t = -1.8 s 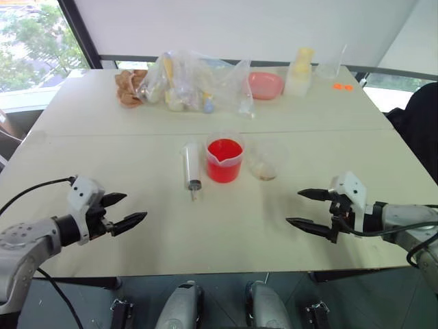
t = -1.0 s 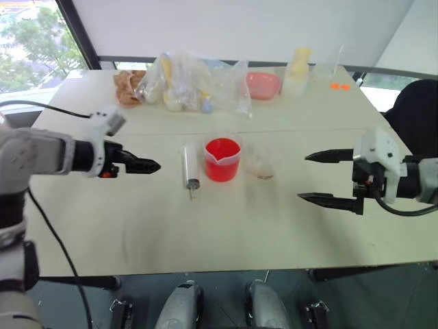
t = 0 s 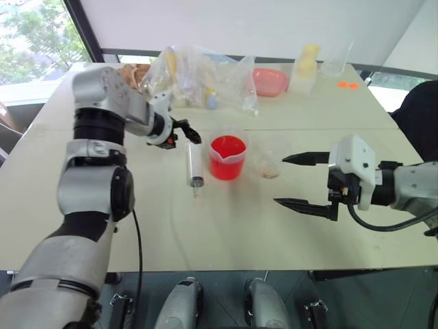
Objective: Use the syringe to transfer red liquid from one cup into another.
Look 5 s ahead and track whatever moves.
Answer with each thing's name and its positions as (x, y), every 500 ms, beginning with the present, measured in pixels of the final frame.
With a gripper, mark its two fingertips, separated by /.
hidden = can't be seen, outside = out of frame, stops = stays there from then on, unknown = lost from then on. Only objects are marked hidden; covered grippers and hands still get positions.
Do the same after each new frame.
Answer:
clear plastic syringe: (193, 167) (193, 167) (193, 167) (192, 164) (152, 47) (203, 74) (214, 90) (226, 105) (231, 113) stops
left gripper: (190, 136)/(201, 143) (187, 148)/(203, 153) (186, 152)/(202, 156) (190, 154)/(201, 157) (155, 25)/(166, 27) (200, 56)/(216, 66) (213, 72)/(228, 84) (226, 88)/(240, 101) (231, 96)/(245, 111) stops
right gripper: (282, 160)/(273, 199) (282, 159)/(273, 198) (282, 159)/(272, 198) (281, 158)/(271, 197) (324, 99)/(300, 136) (325, 7)/(283, 49) (303, 15)/(267, 58) (281, 23)/(251, 67) (254, 50)/(243, 72) (243, 63)/(242, 69) (247, 56)/(245, 66)

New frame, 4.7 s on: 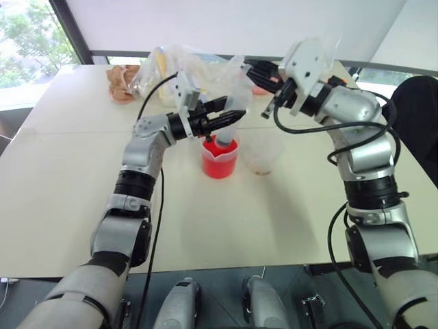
clear plastic syringe: (233, 113) (233, 110) (226, 97) (254, 87) (292, 94) (296, 98) (291, 103) (286, 107) (290, 110) (288, 111) (285, 103)
left gripper: (233, 97)/(246, 112) (233, 98)/(246, 113) (220, 86)/(235, 98) (249, 77)/(266, 92) (286, 83)/(304, 99) (290, 87)/(308, 104) (286, 92)/(303, 108) (282, 96)/(298, 112) (287, 98)/(304, 114) (286, 97)/(304, 113) (282, 88)/(300, 102)
right gripper: (244, 62)/(242, 67) (250, 53)/(247, 65) (315, 57)/(283, 92) (352, 35)/(311, 72) (379, 13)/(330, 55) (368, 16)/(321, 59) (358, 22)/(315, 63) (348, 28)/(309, 68) (312, 57)/(312, 69) (313, 64)/(308, 77) (330, 65)/(309, 81)

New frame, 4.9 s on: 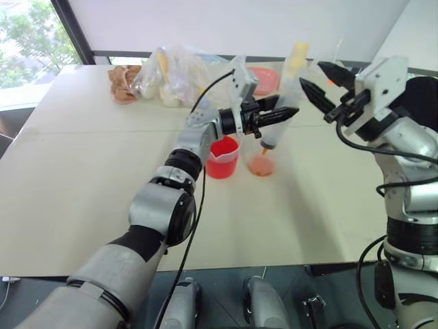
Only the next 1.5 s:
clear plastic syringe: (285, 110) (285, 77) (200, 80) (176, 152)
left gripper: (282, 95)/(299, 110) (284, 60)/(302, 70) (199, 61)/(212, 68) (174, 138)/(185, 142)
right gripper: (318, 63)/(299, 78) (379, 75)/(348, 94) (292, 126)/(281, 159) (250, 154)/(245, 185)

